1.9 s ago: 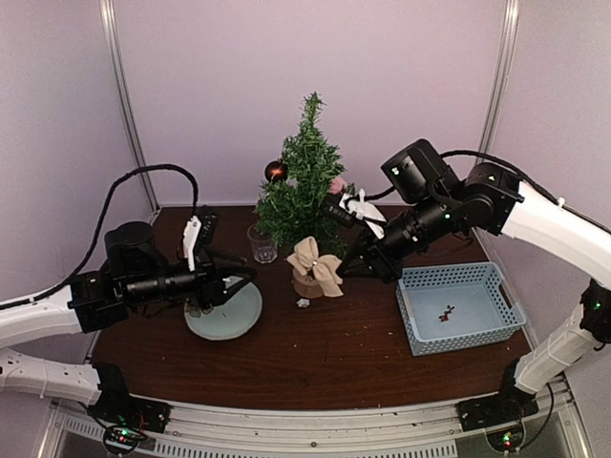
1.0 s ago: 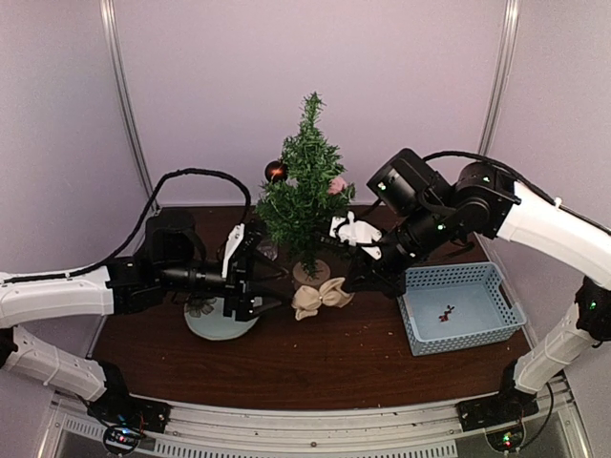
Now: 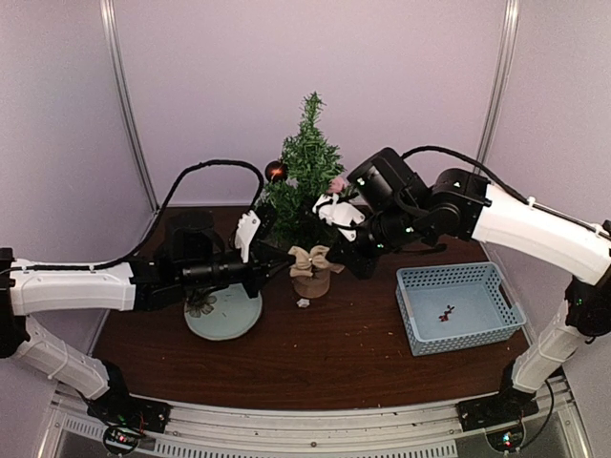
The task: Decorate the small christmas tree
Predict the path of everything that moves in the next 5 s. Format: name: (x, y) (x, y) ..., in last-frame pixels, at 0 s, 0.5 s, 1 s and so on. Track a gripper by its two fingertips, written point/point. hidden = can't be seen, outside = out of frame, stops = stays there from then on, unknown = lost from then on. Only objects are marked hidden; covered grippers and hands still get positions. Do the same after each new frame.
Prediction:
beige fabric bow: (313, 260) (310, 252) (308, 245) (311, 246) (311, 246) (310, 247) (308, 249) (307, 251) hidden hidden (316, 249)
robot's left gripper: (294, 259)/(294, 259) (292, 246)/(292, 246) (294, 241)/(294, 242) (289, 239)/(289, 239) (290, 243)/(290, 243) (276, 235)/(290, 241) (272, 235)/(287, 242) (273, 245)/(278, 250) (313, 259)/(315, 263) (314, 251)/(317, 255) (310, 243)/(315, 248)
robot's right gripper: (330, 257)/(330, 257) (328, 240)/(330, 238) (321, 243)/(339, 231) (342, 238)/(363, 228) (337, 237)/(342, 235) (336, 235)/(340, 234) (328, 252)/(328, 252) (323, 255)/(323, 255) (319, 245)/(319, 245) (324, 235)/(331, 233) (339, 231)/(352, 229)

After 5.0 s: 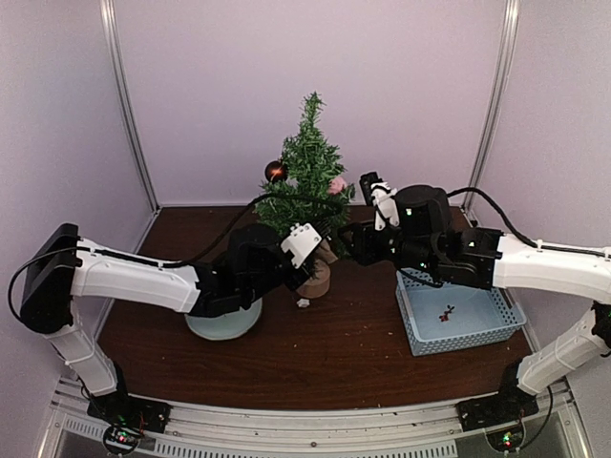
red berry sprig: (446, 313) (446, 313) (446, 313) (446, 313) (446, 313) (448, 314) (450, 314) (448, 311) (435, 299) (408, 283) (381, 268)
robot's left gripper: (310, 242)/(315, 247) (306, 242)/(316, 254) (304, 231)/(319, 250) (286, 261)/(299, 284) (283, 264)/(296, 288) (279, 264)/(293, 288) (278, 263)/(293, 287) (279, 264)/(293, 288) (280, 259)/(293, 286) (328, 254)/(333, 287) (359, 272)/(359, 299)
robot's right gripper: (340, 232)/(353, 229) (342, 234)/(356, 231) (343, 235)/(357, 232) (389, 235)/(404, 235) (448, 300)/(460, 304) (440, 305)/(450, 311) (447, 299)/(460, 307) (449, 308)/(454, 310) (446, 265)/(446, 266) (400, 234)/(400, 234) (380, 241)/(380, 242)

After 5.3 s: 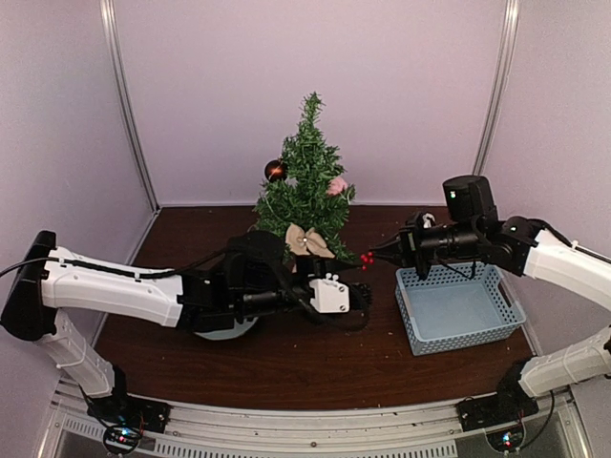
red berry sprig: (367, 260) (362, 260) (363, 259) (343, 242) (295, 187) (281, 168) (294, 182) (296, 177) (301, 166) (297, 184) (300, 195)
robot's left gripper: (359, 266)/(361, 294) (359, 260)/(361, 273) (361, 264)/(361, 264) (340, 247)/(340, 247) (281, 173)/(281, 173) (281, 171)/(281, 171) (286, 179)/(286, 179) (296, 178)/(296, 178) (297, 166)/(297, 166) (294, 181)/(294, 181) (301, 195)/(301, 195)
robot's right gripper: (370, 252)/(370, 252) (362, 256)/(363, 256) (362, 254)/(362, 255) (364, 225)/(370, 264) (377, 190)/(390, 232) (376, 200)/(393, 238) (380, 200)/(397, 238) (384, 199)/(400, 237) stops

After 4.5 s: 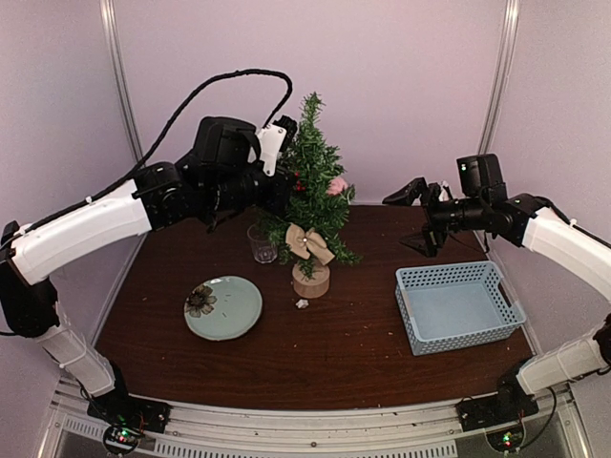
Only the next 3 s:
red berry sprig: (297, 182) (300, 195) stops
robot's left gripper: (294, 180)/(294, 180) (301, 196)/(301, 196) (293, 185)/(306, 192) (273, 169)/(299, 182) (236, 154)/(272, 159) (167, 218)/(201, 210) (164, 298)/(199, 293)
robot's right gripper: (384, 201)/(400, 240) (386, 200)/(402, 239) (385, 203)/(400, 241) (385, 199)/(401, 236) (403, 175)/(421, 206) (435, 206)/(458, 226) (433, 262)/(459, 275)

